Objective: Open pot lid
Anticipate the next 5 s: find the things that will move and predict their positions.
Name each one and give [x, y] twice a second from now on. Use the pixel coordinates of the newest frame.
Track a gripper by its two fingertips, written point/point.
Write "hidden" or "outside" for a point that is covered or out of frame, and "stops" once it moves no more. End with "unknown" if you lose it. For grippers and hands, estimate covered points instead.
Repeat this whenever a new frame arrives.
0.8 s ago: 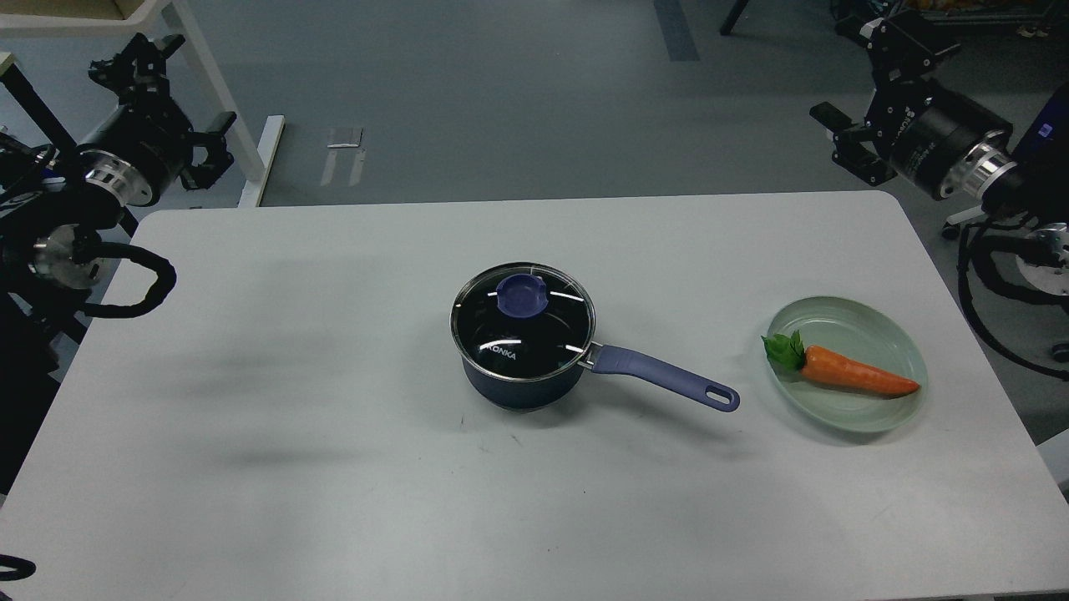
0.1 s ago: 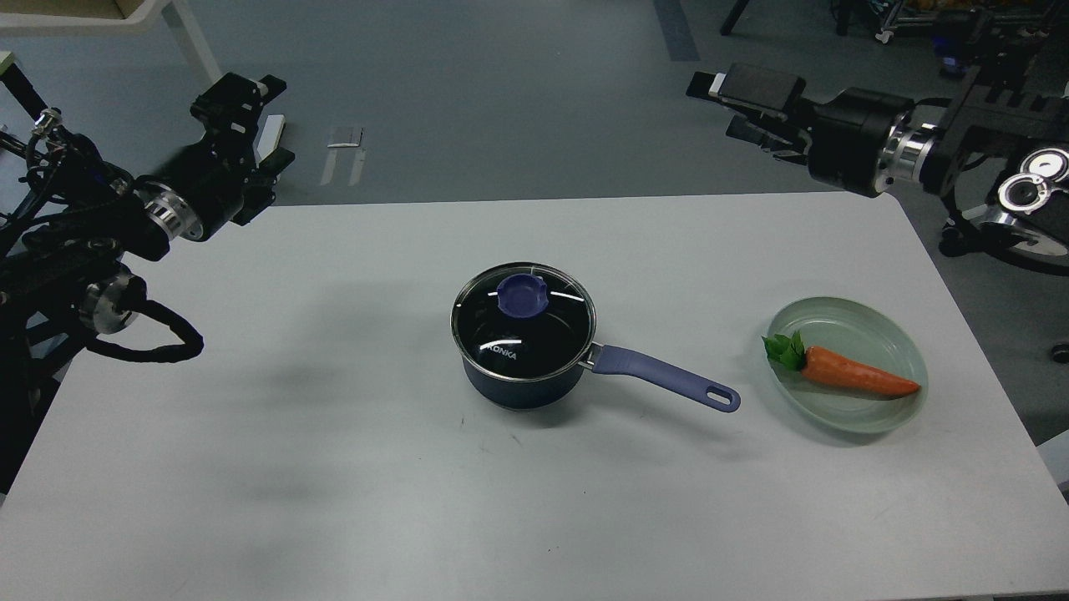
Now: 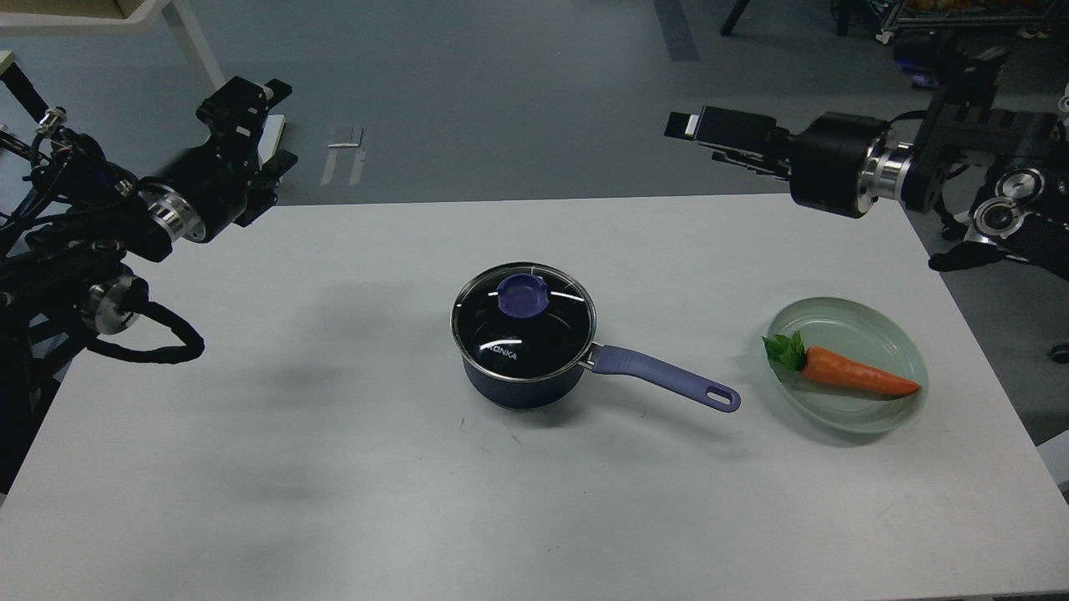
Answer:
glass lid with purple knob: [523, 319] [523, 319] [523, 319] [523, 319] [526, 312] [528, 309] [532, 306] [531, 306] [518, 300] [473, 257] [420, 219]
robot's left gripper: [279, 84]/[286, 149] [293, 86]/[299, 150] [292, 87]/[298, 151] [305, 95]/[305, 156] [370, 109]/[351, 153] [512, 192]/[467, 169] [541, 284]/[508, 230] [560, 294]/[527, 240] [554, 313]/[526, 263] [549, 296]/[533, 268] [433, 198]/[412, 172]
robot's right gripper: [664, 136]/[709, 156] [629, 331]/[672, 291] [633, 385]/[657, 348] [642, 393]/[660, 365] [646, 383]/[654, 371] stops

